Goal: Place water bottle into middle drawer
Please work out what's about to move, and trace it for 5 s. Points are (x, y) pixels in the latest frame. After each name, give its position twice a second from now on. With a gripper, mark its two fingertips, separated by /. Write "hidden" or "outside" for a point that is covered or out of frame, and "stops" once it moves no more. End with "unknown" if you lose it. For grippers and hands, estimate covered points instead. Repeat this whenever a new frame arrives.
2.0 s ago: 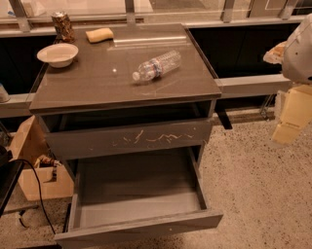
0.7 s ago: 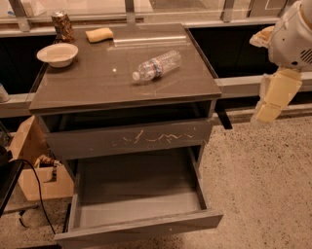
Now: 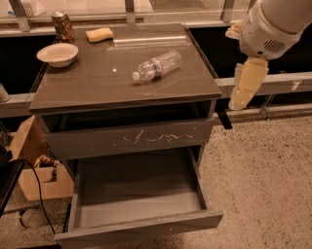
robot gripper with yellow fingers: (235, 108)/(226, 35) (219, 98)/(206, 26) (211, 92)/(195, 21) (209, 87)/(190, 17) (203, 81)/(180, 14) (196, 75)/(167, 11) (188, 71)/(155, 13) (180, 72)/(147, 19) (176, 73)/(144, 25) (176, 70)/(142, 23) (176, 68)/(140, 21)

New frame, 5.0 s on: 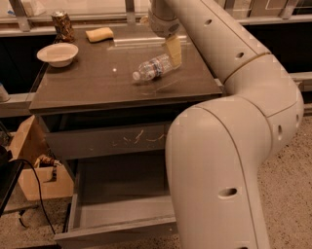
clear plastic water bottle: (158, 66) (158, 66) (158, 66) (158, 66) (158, 66) (158, 66) (158, 66) (157, 66) (156, 65) (155, 64) (157, 59)
robot gripper with yellow fingers: (176, 68)/(140, 21) (175, 69)/(141, 23) (174, 72)/(142, 26) (173, 73)/(142, 29) (173, 74)/(140, 31) (171, 79)/(139, 39) (171, 84)/(140, 46) (167, 80)/(143, 50) (163, 77)/(146, 53) (161, 73)/(147, 54) (161, 69)/(148, 49)

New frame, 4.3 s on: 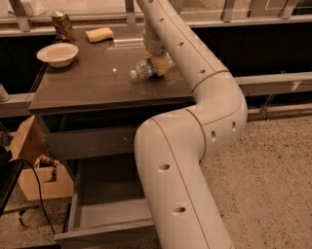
clear plastic water bottle: (155, 65) (156, 61) (158, 56) (160, 53) (164, 53) (168, 53) (171, 53) (178, 62) (183, 75) (183, 87) (178, 94)
robot gripper with yellow fingers: (160, 74)/(147, 55) (161, 71)/(148, 51) (161, 67)/(149, 46) (163, 64)/(151, 42) (167, 65)/(156, 41) (170, 66)/(160, 40) (172, 66)/(163, 39) (179, 77)/(170, 49) (181, 90)/(175, 61) (180, 101)/(177, 72) (173, 106)/(173, 79)

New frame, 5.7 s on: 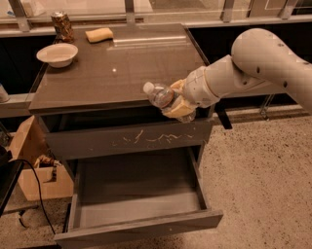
clear plastic water bottle: (171, 103) (172, 113) (173, 127) (173, 137) (169, 143) (168, 146) (165, 155) (163, 160) (162, 165) (159, 169) (153, 176)
robot gripper with yellow fingers: (165, 114)/(168, 89) (165, 124)/(170, 99) (166, 139)/(172, 113) (166, 149)/(172, 123) (164, 154)/(169, 128) (163, 157)/(167, 131) (160, 167)/(164, 141) (159, 172)/(163, 147) (158, 176)/(162, 152) (155, 181)/(158, 157) (149, 187)/(152, 163)

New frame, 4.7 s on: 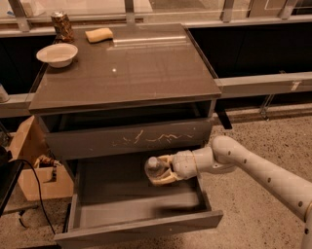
clear plastic water bottle: (156, 171) (151, 178) (146, 182) (141, 185) (136, 189) (133, 191) (128, 195) (124, 197) (123, 197) stops
robot gripper with yellow fingers: (153, 182)/(156, 159) (147, 189)/(150, 166) (143, 193)/(145, 170) (138, 195)/(141, 173) (133, 199)/(136, 177) (129, 201)/(132, 179) (124, 205)/(127, 182) (121, 208)/(124, 185) (121, 207)/(123, 184) stops

